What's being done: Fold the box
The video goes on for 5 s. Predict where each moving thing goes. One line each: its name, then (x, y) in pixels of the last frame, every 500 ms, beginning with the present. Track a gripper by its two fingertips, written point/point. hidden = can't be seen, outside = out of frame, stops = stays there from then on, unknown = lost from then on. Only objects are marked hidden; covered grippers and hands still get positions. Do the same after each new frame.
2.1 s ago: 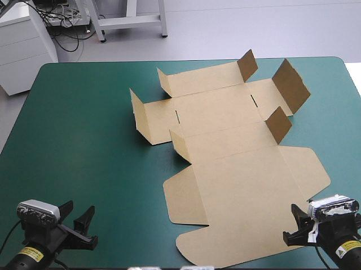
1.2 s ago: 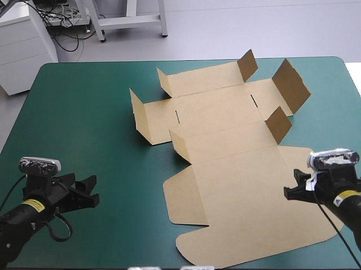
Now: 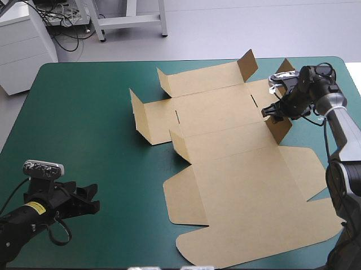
brown cardboard box: (239, 161) (239, 161) (243, 162) (245, 166) (232, 164) (220, 164) (219, 171) (219, 179) stops
left gripper: (76, 182)/(96, 185) (74, 183)/(95, 186) (73, 183)/(95, 186) (72, 184)/(94, 188) (68, 182)/(90, 185) (65, 180)/(87, 183) (65, 181)/(87, 184) (65, 181)/(87, 184) (74, 185)/(91, 191) (87, 188)/(96, 200) (95, 191)/(102, 202)
right gripper: (272, 109)/(274, 123) (272, 111)/(275, 125) (275, 121)/(277, 126) (267, 120)/(270, 123) (241, 115)/(242, 119) (218, 112)/(218, 116) (215, 113)/(210, 117) (211, 114)/(203, 118) (237, 119)/(235, 128) (274, 126)/(281, 142) (287, 131)/(299, 150)

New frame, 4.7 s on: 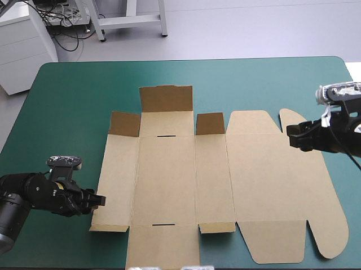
brown cardboard box: (219, 181) (219, 181) (219, 181) (219, 181) (220, 181) (220, 180) (220, 178) (208, 174) (207, 171) (205, 168) (205, 168)
left gripper: (92, 190)/(98, 204) (98, 191)/(104, 200) (103, 192)/(111, 197) (110, 192)/(117, 193) (117, 192)/(124, 190) (118, 193)/(126, 192) (119, 189)/(121, 189) (113, 168)/(115, 168) (134, 136)/(135, 137) (155, 103)/(156, 105) (169, 89)/(169, 92)
right gripper: (290, 129)/(302, 148) (285, 132)/(297, 151) (279, 134)/(293, 154) (277, 135)/(291, 155) (278, 134)/(291, 154) (278, 133)/(292, 153) (278, 133)/(292, 153) (279, 132)/(293, 152) (286, 131)/(298, 152) (293, 131)/(304, 152) (301, 131)/(310, 152)

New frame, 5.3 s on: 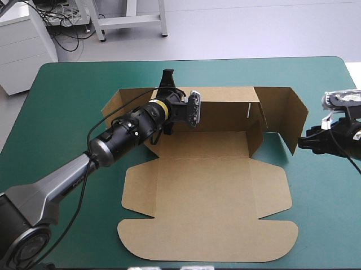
left gripper: (171, 97)/(171, 101) (173, 108)/(173, 111) stops
right gripper: (307, 132)/(315, 152) (319, 73)/(318, 95) (300, 55)/(300, 75) (279, 70)/(280, 86) (276, 81)/(274, 92) (274, 89)/(275, 103) (271, 101)/(274, 115) (263, 128)/(267, 135) (255, 138)/(258, 142) (247, 134)/(250, 138) (243, 129)/(249, 131)

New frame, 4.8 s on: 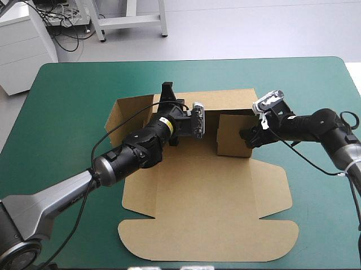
brown cardboard box: (201, 174) (202, 173) (203, 175) (212, 183) (215, 186) (214, 186) (214, 185) (218, 183) (220, 183) (225, 181) (229, 182)
left gripper: (173, 105)/(173, 109) (173, 105)/(173, 109) (174, 108)/(174, 112) (197, 119)/(201, 139) (200, 119)/(212, 147) (128, 74)/(150, 87) (79, 70)/(85, 87) (69, 95)/(70, 113) (73, 122)/(73, 140) (72, 129)/(72, 148) (71, 129)/(72, 148)
right gripper: (240, 132)/(243, 136) (248, 124)/(257, 123) (249, 122)/(257, 122) (247, 123)/(255, 123) (246, 123)/(253, 123) (246, 122)/(254, 122) (246, 122)/(254, 121) (251, 120)/(258, 120) (253, 120)/(260, 119) (262, 118)/(269, 119) (268, 118)/(274, 119)

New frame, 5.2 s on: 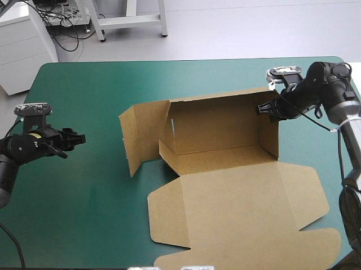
brown cardboard box: (230, 183) (227, 173) (226, 167) (226, 167) (226, 167) (226, 167) (230, 168) (227, 168) (221, 152) (213, 130) (206, 132)
left gripper: (71, 129)/(72, 148) (71, 130)/(72, 149) (72, 130)/(72, 149) (72, 130)/(72, 149) (72, 131)/(72, 149) (72, 131)/(73, 150) (73, 131)/(73, 150) (73, 131)/(73, 150) (78, 129)/(80, 146) (89, 124)/(92, 138) (117, 112)/(119, 115)
right gripper: (269, 118)/(275, 119) (260, 98)/(264, 108) (253, 85)/(256, 101) (249, 82)/(253, 99) (248, 89)/(255, 101) (250, 112)/(265, 110) (258, 114)/(267, 112) (257, 110)/(263, 109) (259, 96)/(264, 95) (264, 77)/(270, 77) (256, 77)/(262, 77)

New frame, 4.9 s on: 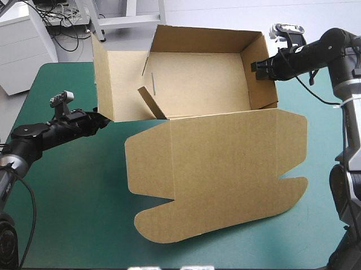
brown cardboard box: (204, 131) (213, 135) (218, 135) (219, 135) (218, 135) (216, 136) stops
left gripper: (111, 114)/(113, 118) (141, 98)/(142, 101) (146, 77)/(147, 80) (150, 72)/(152, 75) (149, 58)/(151, 62) (148, 54)/(150, 59) (147, 50)/(148, 56) (151, 57)/(152, 63) (156, 64)/(156, 70) (127, 56)/(126, 62) (68, 55)/(67, 61)

